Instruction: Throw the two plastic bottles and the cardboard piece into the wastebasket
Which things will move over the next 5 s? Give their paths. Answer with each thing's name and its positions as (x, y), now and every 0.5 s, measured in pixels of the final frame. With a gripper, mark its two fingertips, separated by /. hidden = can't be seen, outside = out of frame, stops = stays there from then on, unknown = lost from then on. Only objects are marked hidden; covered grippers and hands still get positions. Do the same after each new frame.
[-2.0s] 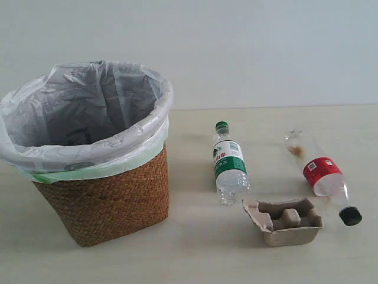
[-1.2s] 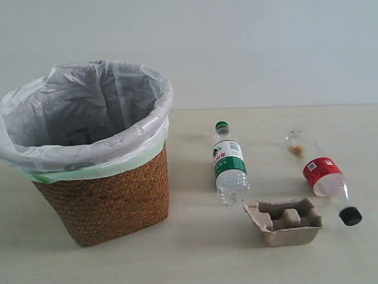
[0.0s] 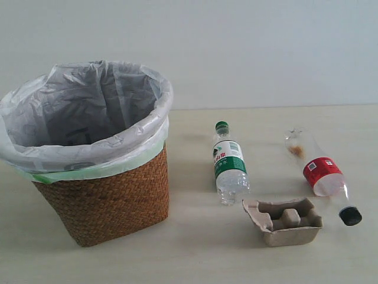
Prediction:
clear bottle with red label: (321, 173) (321, 173) (321, 173) (322, 173) (324, 163) (330, 109) (297, 62) (104, 120) (66, 141) (67, 149) (67, 151)
clear bottle with green label: (230, 164) (230, 164) (230, 164) (230, 164) (230, 164) (230, 164) (230, 164) (230, 164) (230, 164) (230, 164) (233, 155)
robot's right gripper: outside (329, 117)/outside (302, 165)/(355, 161) (295, 176)/(343, 171) (306, 174)/(331, 171) (310, 104)/(339, 99) (292, 57)/(326, 47) outside/(171, 4) (223, 73)/(271, 71) (216, 150)/(254, 146) (204, 169)/(235, 167)

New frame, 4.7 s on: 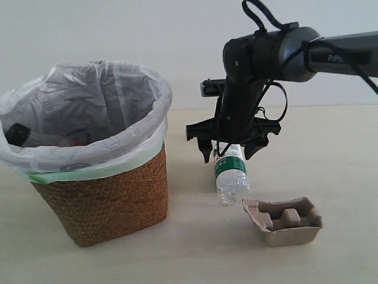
clear bottle with red label: (67, 151) (67, 151) (67, 151) (67, 151) (67, 151) (67, 151) (71, 155) stops
clear bottle with green label: (230, 164) (236, 149) (242, 133) (223, 104) (168, 57) (112, 11) (114, 139) (122, 149) stops
robot's right gripper: (208, 159)/(243, 156) (209, 174)/(235, 172) (217, 173)/(243, 168) (234, 105)/(265, 99) (253, 54)/(291, 50) outside (108, 7)/(170, 27) (200, 76)/(256, 72) (242, 162)/(284, 150) (293, 224)/(306, 187) (293, 240)/(288, 199)

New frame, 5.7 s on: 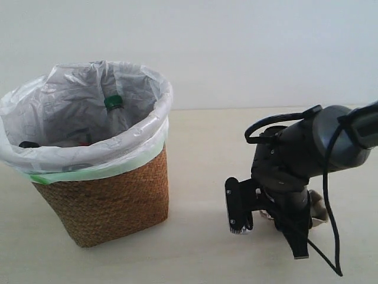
brown cardboard tray piece: (292, 209) (314, 173) (328, 64) (226, 58) (163, 80) (126, 121) (104, 145) stops
robot's right gripper: (294, 229)/(288, 209) (311, 189)/(312, 170) (307, 60)/(329, 45) (256, 77)/(279, 70) outside (129, 14)/(135, 16) outside outside stops

